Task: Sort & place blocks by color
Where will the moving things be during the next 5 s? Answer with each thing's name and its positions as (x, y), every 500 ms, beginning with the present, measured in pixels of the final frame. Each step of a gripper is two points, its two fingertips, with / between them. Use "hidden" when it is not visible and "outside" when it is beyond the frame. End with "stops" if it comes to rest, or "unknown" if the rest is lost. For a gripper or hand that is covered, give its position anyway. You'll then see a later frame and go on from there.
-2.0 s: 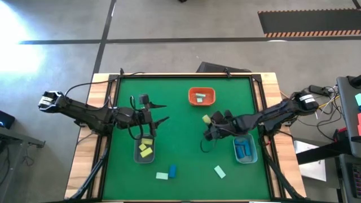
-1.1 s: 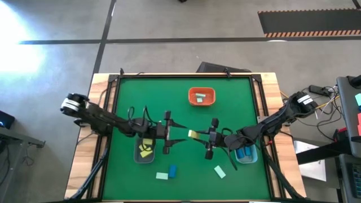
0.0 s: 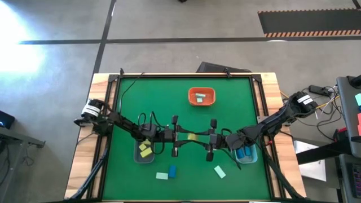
yellow block: (193, 137) (190, 138) (163, 136) hidden hidden hidden hidden (144, 141) stops
robot's left gripper: (194, 134)/(194, 139) (194, 135)/(194, 140) (170, 135)/(170, 140) (147, 137)/(147, 142) (147, 137)/(147, 145) (148, 137)/(148, 145) (156, 134)/(156, 143) (175, 129)/(175, 139) (174, 120)/(174, 130) (171, 118)/(172, 127) (170, 117)/(170, 126)
robot's right gripper: (193, 139)/(194, 134) (193, 140)/(195, 130) (198, 138)/(201, 126) (198, 137)/(200, 127) (198, 137)/(200, 126) (198, 136)/(200, 126) (197, 136)/(200, 126) (198, 141)/(200, 131) (200, 145)/(201, 136) (196, 146)/(198, 137) (200, 150)/(203, 142)

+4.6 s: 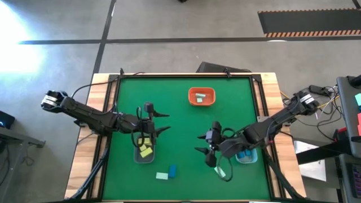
robot's right gripper: (195, 147)/(197, 138) (203, 155)/(207, 148) (214, 177)/(220, 172) (218, 181)/(225, 175) (218, 177)/(224, 171) (219, 175)/(222, 173) (214, 168)/(217, 166) (205, 141)/(207, 138) (204, 112)/(206, 109) (205, 99)/(205, 96) (205, 97)/(205, 94)

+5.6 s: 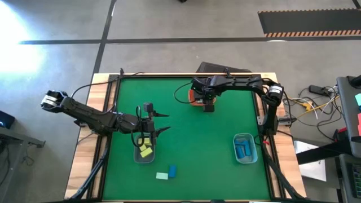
robot's left gripper: (170, 116)/(171, 126) (170, 116)/(171, 126) (170, 116)/(171, 126) (170, 116)/(171, 126) (170, 128)/(170, 138) (176, 161)/(174, 172) (173, 171)/(171, 181) (172, 165)/(169, 181) (175, 165)/(172, 181) (175, 164)/(172, 180) (175, 167)/(173, 177)
robot's right gripper: (206, 99)/(206, 96) (204, 99)/(204, 93) (200, 103)/(202, 98) (195, 126)/(196, 122) (193, 143)/(193, 141) (195, 146)/(195, 144) (196, 151)/(197, 149) stops

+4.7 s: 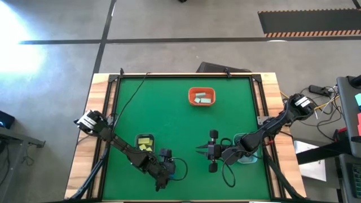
blue block: (172, 171) (176, 166) (184, 160) (182, 152) (180, 151) (180, 151) (184, 151) (204, 141) hidden hidden hidden
robot's left gripper: (175, 165)/(173, 179) (178, 162)/(176, 173) (185, 154)/(185, 167) (182, 147)/(181, 160) (181, 145)/(180, 158) (181, 144)/(179, 157) (180, 142)/(179, 158) stops
robot's right gripper: (196, 151)/(196, 149) (197, 151)/(197, 149) (202, 158)/(202, 156) (192, 161)/(193, 155) (182, 155)/(184, 149) (179, 152)/(180, 147) (181, 151)/(182, 147) (197, 142)/(199, 137) (238, 148)/(241, 145) (243, 153)/(247, 152) (243, 153)/(248, 151)

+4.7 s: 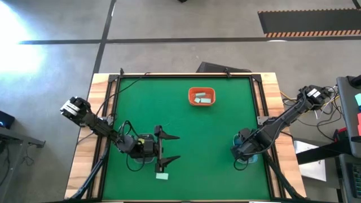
robot's left gripper: (180, 139)/(180, 156) (180, 139)/(181, 156) (181, 141)/(182, 158) (181, 141)/(182, 158) (181, 141)/(182, 158) (183, 144)/(184, 161) (169, 163)/(165, 177) (166, 171)/(164, 182) (165, 172)/(163, 183) (164, 172)/(163, 180) (165, 172)/(164, 177)
robot's right gripper: (243, 153)/(248, 151) (242, 153)/(249, 151) (229, 146)/(235, 142) (219, 144)/(223, 140) (219, 145)/(223, 140) (214, 144)/(217, 138) (211, 142)/(214, 135) stops

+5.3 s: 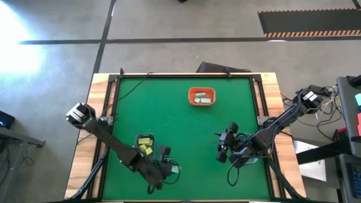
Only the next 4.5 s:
mint green block: (175, 169) (188, 156) (188, 153) (189, 150) (190, 147) (193, 133) (197, 118) (201, 104) hidden hidden
robot's left gripper: (175, 167)/(174, 172) (190, 154)/(189, 160) (190, 148)/(190, 154) (191, 146)/(191, 151) (191, 145)/(191, 150) (191, 142)/(191, 152) (180, 128)/(182, 142) (171, 121)/(173, 135) stops
robot's right gripper: (211, 141)/(214, 135) (203, 152)/(205, 144) (197, 156)/(198, 146) (192, 153)/(193, 141) (190, 150)/(190, 143) (189, 150)/(189, 144) (189, 138)/(190, 133) (200, 107)/(201, 103) (201, 95)/(201, 92) (201, 97)/(202, 91)

